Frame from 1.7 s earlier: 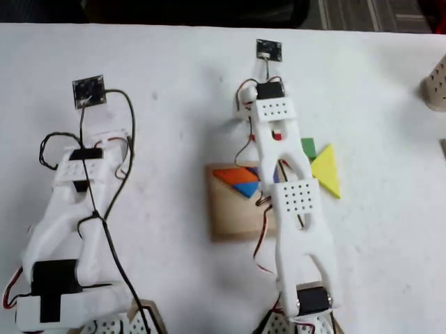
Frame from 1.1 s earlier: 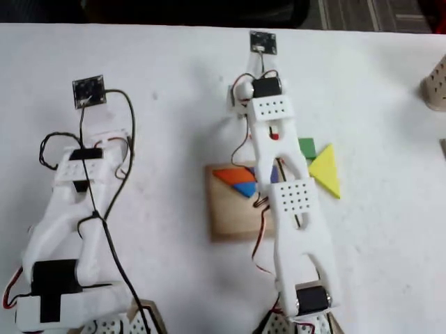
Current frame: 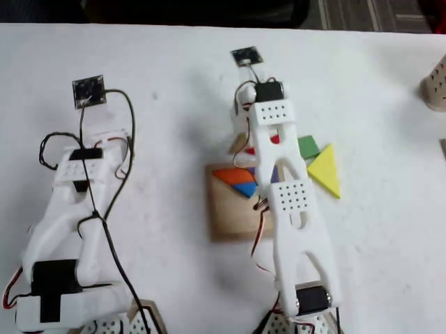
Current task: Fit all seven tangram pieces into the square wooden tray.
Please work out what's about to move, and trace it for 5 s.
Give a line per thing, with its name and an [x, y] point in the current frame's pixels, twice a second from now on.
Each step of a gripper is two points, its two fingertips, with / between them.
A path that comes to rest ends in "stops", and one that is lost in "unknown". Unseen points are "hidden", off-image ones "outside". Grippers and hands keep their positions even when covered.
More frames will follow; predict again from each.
square wooden tray: [247, 200] [247, 204] [247, 208] [247, 212] stops
orange parallelogram: [236, 175] [238, 179] [240, 182] [242, 185] stops
small blue triangle: [246, 188] [247, 192] [249, 196] [250, 200] stops
purple triangle: [268, 176] [269, 181] [271, 186] [273, 191] stops
small brown triangle: [242, 145] [242, 146] [241, 147] [241, 148] [240, 148] [240, 148] [241, 149] [242, 152] [243, 152] [247, 153] [247, 153]
large red triangle: [272, 145] [280, 149] [288, 153] [296, 157] stops
large yellow triangle: [326, 170] [329, 173] [332, 176] [334, 179] stops
right gripper: [242, 132]/[267, 125] [249, 141]/[272, 135] [255, 150]/[277, 146] [261, 159]/[282, 156] [230, 137]/[259, 145] [226, 133]/[254, 148] [228, 136]/[254, 152] [231, 147]/[254, 159] [233, 148]/[254, 159] [237, 148]/[257, 159] [233, 149]/[257, 157]

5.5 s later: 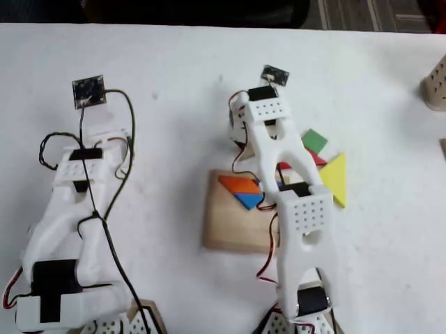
small brown triangle: [249, 152] [252, 153] [255, 154] [259, 177] [263, 216] [263, 230] [263, 230] [263, 230] [263, 230] hidden hidden
left gripper: [120, 152]/[130, 150] [120, 152]/[130, 150] [120, 152]/[130, 150] [120, 152]/[130, 150] [120, 152]/[130, 150] [120, 152]/[130, 150] [125, 167]/[135, 167] [192, 228]/[199, 236] [254, 259]/[256, 269] [257, 251]/[260, 260] [260, 243]/[264, 252]
right gripper: [240, 145]/[262, 153] [243, 146]/[264, 153] [245, 147]/[267, 154] [249, 173]/[270, 175] [253, 214]/[274, 212] [253, 233]/[272, 223] [284, 229]/[307, 223] [341, 249]/[356, 253] stops

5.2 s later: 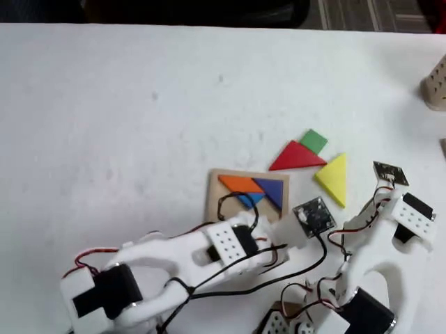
left gripper: [261, 240]/[266, 248] [263, 232]/[268, 240] [265, 230]/[270, 237] [252, 219]/[257, 226] [252, 223]/[257, 230] [254, 241]/[259, 248] [257, 243]/[261, 250] [249, 230]/[254, 238] [245, 230]/[251, 238] [253, 237]/[259, 244] [259, 238]/[264, 246]

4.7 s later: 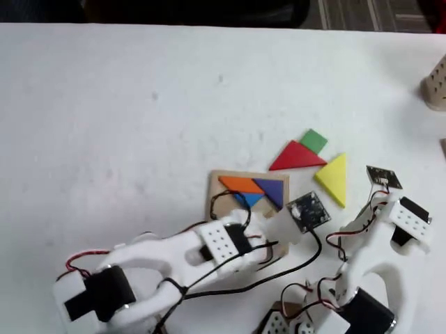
left gripper: [259, 240]/[264, 248] [255, 231]/[260, 239] [253, 224]/[259, 231] [260, 227]/[265, 235] [259, 227]/[264, 235] [258, 228]/[264, 235] [259, 229]/[264, 235] [261, 229]/[267, 236] [264, 230]/[270, 237] [265, 231]/[270, 238] [263, 234]/[269, 241]
right gripper: [340, 250]/[355, 255] [340, 250]/[355, 255] [340, 250]/[355, 255] [340, 250]/[355, 255] [340, 250]/[355, 255] [340, 250]/[355, 255] [344, 251]/[359, 256] [355, 254]/[368, 261] [366, 256]/[378, 265] [372, 258]/[383, 267] [372, 258]/[383, 267]

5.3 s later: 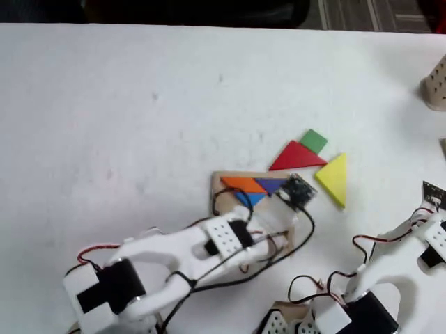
left gripper: [262, 235]/[268, 242] [265, 238]/[270, 245] [252, 225]/[259, 232] [259, 228]/[265, 235] [261, 229]/[266, 236] [262, 229]/[268, 236] [261, 228]/[266, 235] [255, 225]/[261, 232] [250, 221]/[255, 228] [252, 219]/[257, 225] [243, 224]/[249, 231]

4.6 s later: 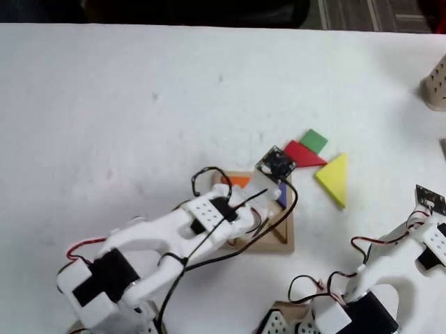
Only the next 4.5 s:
green square: [314, 141] [314, 141] [314, 141] hidden hidden hidden hidden [329, 148] [299, 195] [269, 210]
left gripper: [252, 219]/[257, 225] [241, 225]/[247, 232] [175, 174]/[185, 177] [167, 168]/[177, 171] [159, 163]/[168, 165] [151, 157]/[160, 159] stops
right gripper: [366, 261]/[378, 270] [364, 260]/[376, 268] [389, 220]/[405, 232] [360, 196]/[378, 200] [332, 171]/[351, 168] [303, 147]/[324, 136] [310, 136]/[330, 128] [316, 149]/[337, 139] [289, 200]/[309, 190] [260, 216]/[279, 204]

